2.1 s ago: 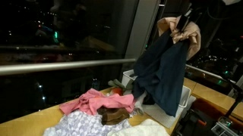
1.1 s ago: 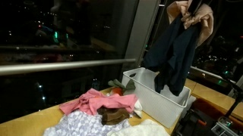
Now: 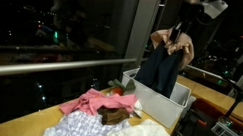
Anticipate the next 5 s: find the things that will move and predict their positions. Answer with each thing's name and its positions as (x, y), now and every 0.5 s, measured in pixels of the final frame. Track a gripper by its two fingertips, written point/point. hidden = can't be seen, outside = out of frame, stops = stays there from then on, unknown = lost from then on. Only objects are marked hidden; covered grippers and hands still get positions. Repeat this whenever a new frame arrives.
dark navy garment: (159, 74) (166, 93) (165, 95) hidden hidden hidden hidden hidden hidden hidden hidden
peach satin cloth: (174, 45) (156, 87) (155, 90) hidden hidden hidden hidden hidden hidden hidden hidden
purple checkered cloth: (84, 126) (84, 126) (84, 126) (84, 126) (84, 126) (84, 126) (84, 126) (83, 126) (82, 126) (80, 126) (74, 127)
gripper: (174, 43)/(174, 43) (175, 48)/(171, 52) (170, 51)/(162, 60) (144, 72)/(135, 87) (123, 100)/(111, 121) (118, 121)/outside outside outside outside outside outside

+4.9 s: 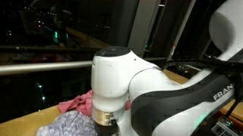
white towel: hidden (127, 133) (120, 130) (113, 120) (113, 106) (124, 90) (135, 75) (148, 62) (161, 54) (174, 46) (178, 47)
purple checkered cloth: (74, 127) (69, 127) (69, 126) (72, 116) (80, 103) (95, 91) (109, 78) (124, 67) (141, 58) (157, 48) (161, 48)
pink cloth: (96, 104) (92, 105) (91, 105) stops
gripper: outside outside (97, 131)/(97, 131) (96, 113)/(96, 113) (113, 72)/(113, 72) (131, 38)/(131, 38) (142, 27)/(142, 27) (145, 25)/(145, 25) (161, 17)/(161, 17) (186, 3)/(186, 3) (187, 4)/(187, 4)

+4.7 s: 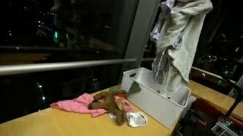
white towel: (181, 42) (176, 51) (171, 60) (164, 74) (155, 87) (149, 94) stops
purple checkered cloth: (164, 43) (159, 52) (153, 61) (141, 75) (138, 81) (136, 80) stops
gripper: (189, 2)/(189, 2) (184, 11)/(184, 11) (173, 34)/(173, 34) (168, 48)/(166, 49) (171, 46)/(166, 50) (175, 50)/(168, 55) (171, 49)/(164, 55) (157, 52)/(150, 61) (144, 57)/(137, 68) (142, 69)/(136, 81) (140, 91)/(136, 106)

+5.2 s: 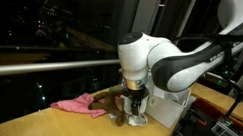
white towel: (149, 94) (149, 94) (149, 94) (155, 87) (161, 82) (168, 79) (169, 82) (164, 89) stops
gripper: (141, 97)/(138, 112) (142, 101)/(141, 112) (142, 104)/(142, 105) (153, 79)/(153, 79) (175, 58)/(175, 58) (185, 56)/(185, 56) (185, 61)/(184, 62) (184, 60)/(180, 66) (174, 56)/(169, 65) (147, 56)/(141, 67) (122, 73)/(114, 84)

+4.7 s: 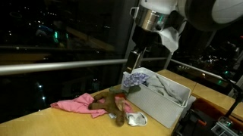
pink cloth: (89, 105) (89, 106) (89, 106) (89, 106) (90, 107) (91, 109) (104, 104) (132, 85) (149, 67) (159, 62) (166, 59)
brown plush animal: (110, 106) (110, 106) (110, 106) (109, 108) (110, 110) (113, 109) (122, 88) (147, 54) (168, 32) (178, 28) (185, 26)
gripper: (136, 60)/(129, 71) (120, 79)/(112, 90) (120, 94)/(113, 106) (119, 104)/(112, 118) (115, 112)/(112, 119) (118, 116)/(117, 118) (126, 97)/(125, 98) (151, 58)/(150, 59) (171, 37)/(170, 37) (179, 35)/(178, 36) (187, 32)/(186, 33)

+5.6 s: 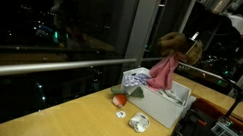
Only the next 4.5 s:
pink cloth: (164, 74) (163, 79) (161, 85) (163, 81) (164, 82) (166, 83) (168, 85) (170, 87) stops
brown plush animal: (180, 47) (175, 57) (171, 67) (174, 62) (174, 64) (173, 70) (173, 78) (172, 85) stops
gripper: (182, 52)/(181, 53) (174, 66)/(174, 67) (172, 74)/(172, 75) (177, 66)/(176, 67) (176, 66)/(174, 68) (178, 59)/(173, 63) (176, 52)/(171, 57) (158, 55)/(153, 63) (142, 81)/(136, 92) (143, 98)/(137, 111)

